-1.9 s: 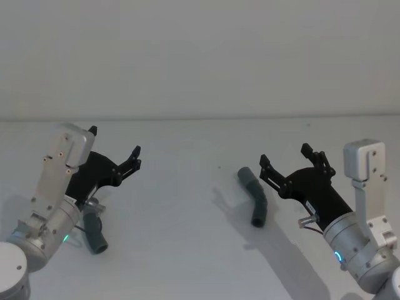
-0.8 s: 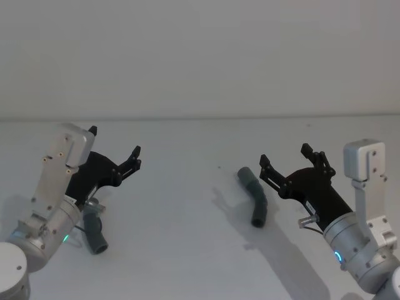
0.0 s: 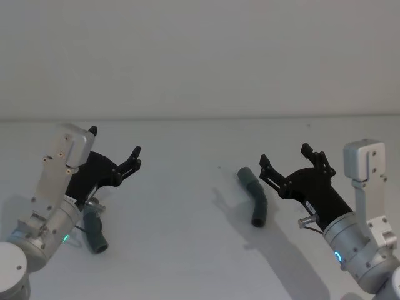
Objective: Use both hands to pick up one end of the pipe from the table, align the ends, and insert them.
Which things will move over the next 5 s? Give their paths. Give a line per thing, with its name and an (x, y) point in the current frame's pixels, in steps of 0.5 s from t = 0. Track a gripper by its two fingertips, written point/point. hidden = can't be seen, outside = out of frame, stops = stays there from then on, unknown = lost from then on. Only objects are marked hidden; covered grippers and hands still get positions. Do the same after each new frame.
left gripper: (94, 127)/(138, 147) (94, 127)/(138, 147) (87, 138)/(132, 153) (83, 163)/(128, 173) (79, 182)/(124, 188) (75, 193)/(120, 196) (73, 202)/(119, 204) (74, 207)/(120, 208) (78, 207)/(123, 207) (82, 210)/(121, 209) (88, 212)/(117, 211)

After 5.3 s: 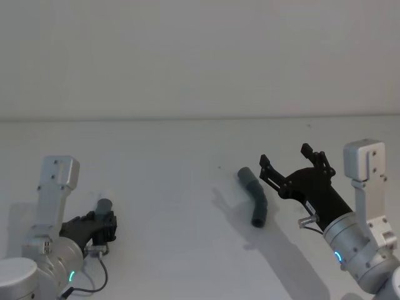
right gripper: (263, 155)/(304, 144) (263, 155)/(304, 144) (262, 154)/(303, 142) (260, 152)/(301, 138) (256, 158)/(296, 145) (253, 164)/(292, 153) (249, 170)/(287, 159) (246, 178)/(284, 165) (247, 184)/(283, 169) (245, 186)/(282, 172) (244, 189)/(280, 175)

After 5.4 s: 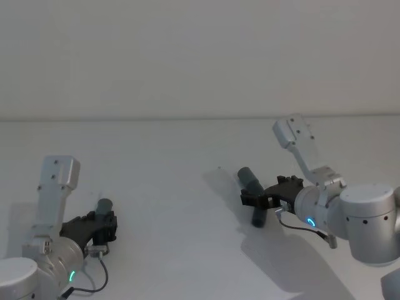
gray pipe with white connector: (102, 223) (102, 223) (102, 223) (102, 223) (102, 223) (102, 223) (102, 223) (103, 223) (111, 218) (122, 210) (131, 208)
gray bent pipe: (255, 196) (255, 196) (255, 196) (255, 196) (255, 196) (257, 196) (258, 196) (257, 197) (254, 200) (248, 205) (245, 210)
left gripper: (93, 212)/(112, 212) (93, 212)/(112, 212) (93, 212)/(112, 212) (93, 212)/(112, 212) (93, 212)/(112, 212) (93, 212)/(112, 212) (93, 212)/(112, 212) (95, 212)/(114, 212) (105, 206)/(123, 208) (119, 197)/(135, 202) (130, 194)/(145, 202)
right gripper: (242, 191)/(279, 177) (242, 193)/(278, 179) (241, 195)/(278, 181) (240, 197)/(275, 184) (245, 195)/(268, 187) (250, 194)/(264, 189) (252, 194)/(264, 189) (252, 194)/(263, 190) (248, 198)/(258, 193) (242, 204)/(252, 197) (239, 209)/(247, 201)

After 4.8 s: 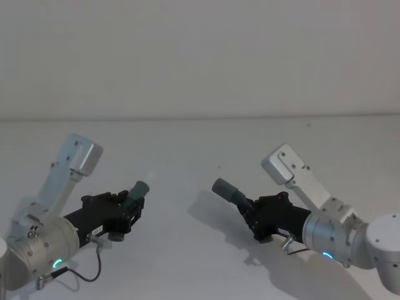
gray pipe with white connector: (129, 205) (134, 212) (140, 218) (146, 226) (152, 233) (156, 239) (157, 242) (158, 244) (163, 243) (165, 244) (167, 249)
gray bent pipe: (245, 208) (244, 213) (243, 217) (242, 224) (242, 226) (243, 229) (246, 231) (250, 233) (249, 234) (247, 236) (247, 239)
left gripper: (127, 191)/(143, 199) (134, 198)/(148, 207) (142, 204)/(154, 216) (150, 210)/(161, 224) (156, 218)/(166, 234) (161, 224)/(169, 240) (162, 227)/(170, 243) (164, 229)/(171, 245) (169, 228)/(176, 244) (172, 230)/(178, 246) (174, 235)/(180, 251)
right gripper: (239, 207)/(248, 199) (239, 213)/(246, 204) (238, 218)/(244, 209) (238, 226)/(242, 215) (238, 229)/(242, 218) (240, 232)/(243, 220) (244, 235)/(246, 223) (248, 238)/(250, 226) (247, 238)/(249, 226) (245, 241)/(247, 228) (245, 243)/(246, 231)

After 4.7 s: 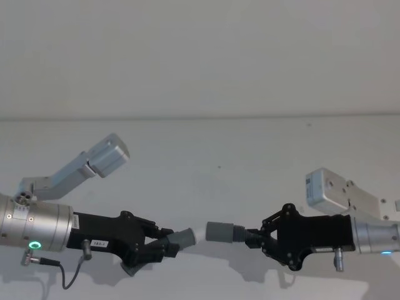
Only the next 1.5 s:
gray pipe with white connector: (166, 246) (168, 252) stops

